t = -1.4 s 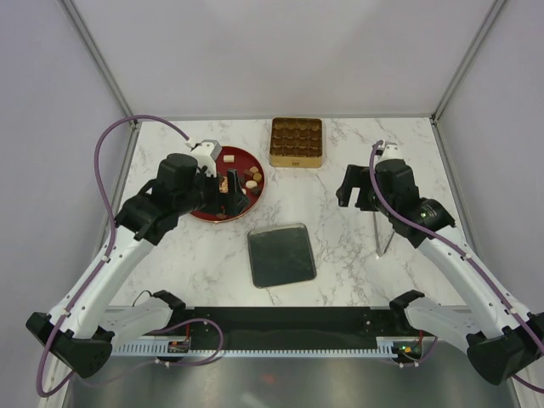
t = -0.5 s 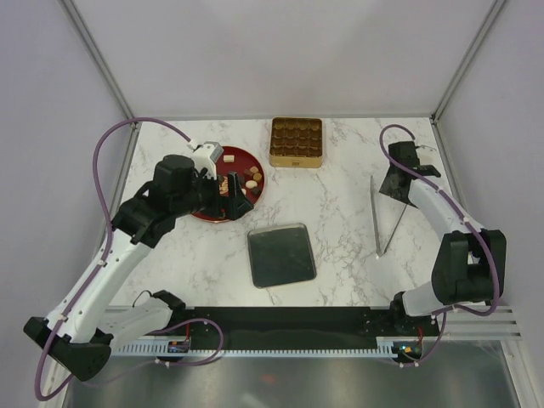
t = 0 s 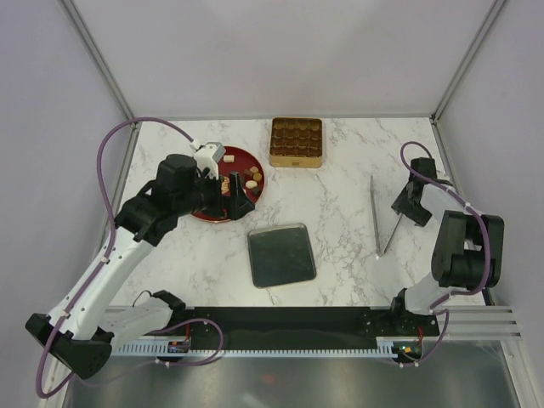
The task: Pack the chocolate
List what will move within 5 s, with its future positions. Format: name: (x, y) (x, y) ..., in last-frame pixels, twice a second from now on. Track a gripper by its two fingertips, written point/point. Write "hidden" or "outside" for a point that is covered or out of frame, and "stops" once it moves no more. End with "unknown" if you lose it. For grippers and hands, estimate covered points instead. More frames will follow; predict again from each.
metal tongs: (388, 218) (374, 215) (360, 213) (353, 212) (352, 212) (350, 210) (340, 196) (330, 183) (307, 178) (274, 179) (265, 181)
robot's left gripper: (228, 201)/(254, 205) (229, 202)/(254, 207) (230, 202)/(255, 206) (228, 203)/(253, 208) (228, 203)/(253, 208) (229, 203)/(254, 208) (229, 203)/(254, 208) (223, 203)/(249, 207) (196, 185)/(225, 184) (185, 190)/(214, 185) (193, 199)/(220, 195)
robot's right gripper: (399, 214)/(415, 223) (369, 206)/(375, 207) (356, 199)/(382, 203) (344, 216)/(370, 214) (342, 217)/(368, 215) (340, 214)/(364, 213) (346, 202)/(364, 201) (340, 186)/(353, 185) (273, 180)/(283, 175) (258, 186)/(265, 178) (261, 185)/(269, 178)

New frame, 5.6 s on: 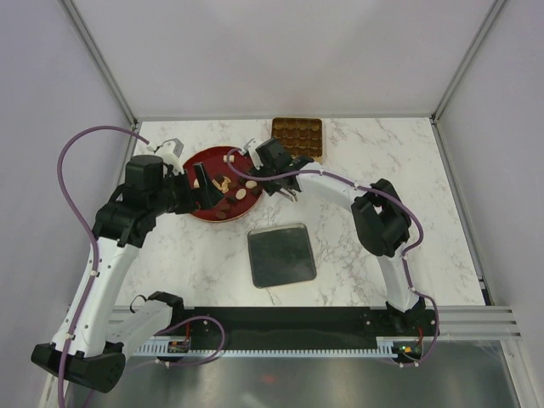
metal tongs: (269, 181) (268, 174) (267, 166) (278, 158) (298, 149) (318, 140) (324, 137) (323, 139) (288, 152) (256, 165) (256, 173)
dark chocolate piece: (247, 173) (246, 163) (244, 154) hidden hidden hidden hidden hidden hidden (314, 127) (314, 127)
robot's right gripper: (267, 188)/(274, 180) (265, 187)/(273, 180) (265, 183)/(270, 178) (287, 133)/(293, 130) (313, 127)/(320, 125) (319, 133)/(326, 131) (320, 137)/(326, 135) (319, 139)/(328, 136) (297, 136)/(306, 133) (251, 172)/(259, 166) (252, 181)/(260, 173)

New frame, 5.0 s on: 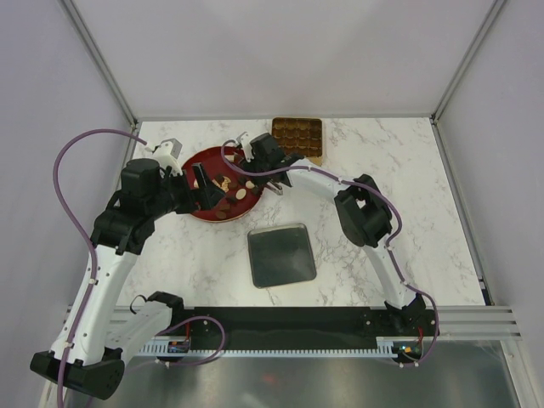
metal tongs: (256, 173) (253, 162) (249, 148) (310, 124) (321, 135) (319, 142) (319, 139) (280, 141) (262, 187) (260, 199) (257, 192)
white rectangular chocolate: (229, 158) (226, 145) (224, 129) (296, 100) (308, 112) (304, 122) (302, 127) hidden (302, 127) stops
robot's right gripper: (252, 181)/(260, 173) (250, 180)/(255, 175) (250, 154)/(255, 150) (318, 121)/(325, 119) (316, 140)/(322, 139) (314, 147)/(321, 145) (314, 140)/(322, 138) (271, 150)/(279, 145) (259, 194)/(266, 188) (258, 206)/(265, 200) (253, 198)/(259, 192)

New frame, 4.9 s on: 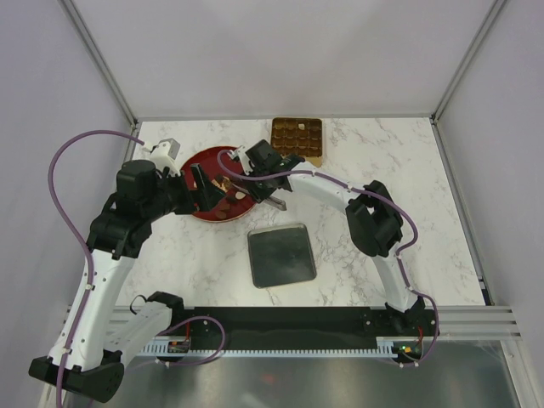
metal tongs: (258, 196) (249, 179) (289, 140) (301, 132) (304, 137) (306, 138) (285, 135) (246, 181) (241, 188) stops
brown chocolate piece: (234, 184) (223, 165) (272, 122) (285, 113) (290, 120) (291, 126) hidden (291, 127) stops
robot's right gripper: (254, 199)/(259, 193) (248, 183)/(254, 179) (294, 143)/(300, 141) (298, 137)/(304, 135) (302, 142)/(308, 140) (301, 144)/(310, 141) (283, 137)/(292, 134) (240, 185)/(247, 179) (238, 193)/(246, 187) (237, 198)/(246, 191) (238, 198)/(245, 191)

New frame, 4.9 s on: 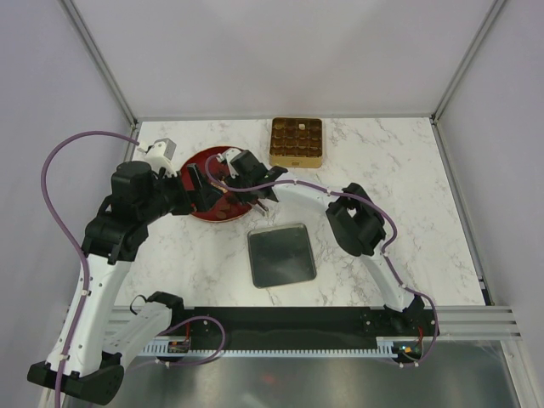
metal tongs: (241, 193) (241, 191) (264, 160) (288, 129) (291, 133) (293, 140) (294, 138) (265, 143) (237, 180) (234, 188) (232, 188)
dark chocolate piece: (219, 178) (218, 177) (246, 141) (274, 105) (278, 112) (279, 121) (279, 126) hidden (279, 127) stops
robot's left gripper: (194, 194)/(221, 192) (196, 197)/(222, 194) (205, 202)/(229, 197) (195, 206)/(218, 197) (194, 205)/(217, 197) (195, 204)/(217, 195) (196, 203)/(218, 195) stops
robot's right gripper: (238, 198)/(246, 192) (240, 195)/(245, 190) (264, 163)/(270, 160) (287, 128)/(294, 126) (287, 137)/(293, 136) (289, 147)/(297, 145) (288, 144)/(297, 142) (267, 137)/(275, 132) (230, 186)/(237, 179) (234, 196)/(240, 189) (230, 195)/(236, 188)

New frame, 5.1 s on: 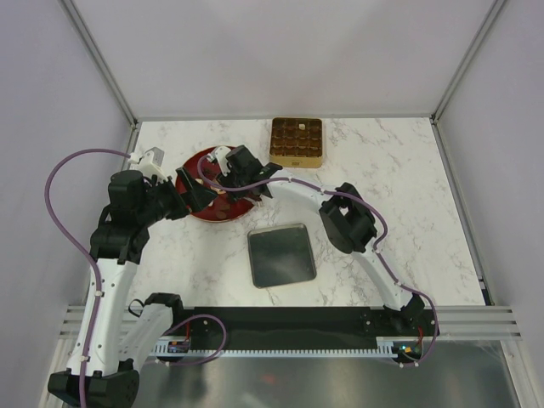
metal tongs: (231, 188) (229, 187) (233, 177) (257, 149) (283, 140) (293, 145) (294, 152) (294, 152) (288, 136) (244, 174) (230, 190)
dark chocolate piece: (205, 177) (205, 177) (208, 164) (234, 130) (265, 120) (276, 125) (278, 132) stops
robot's right gripper: (229, 194)/(236, 187) (227, 193)/(233, 185) (231, 192)/(236, 187) (251, 155)/(256, 152) (285, 138)/(291, 135) (291, 150)/(298, 147) (292, 155)/(299, 153) (291, 156)/(300, 152) (290, 138)/(299, 135) (239, 173)/(246, 166) (226, 197)/(233, 188)

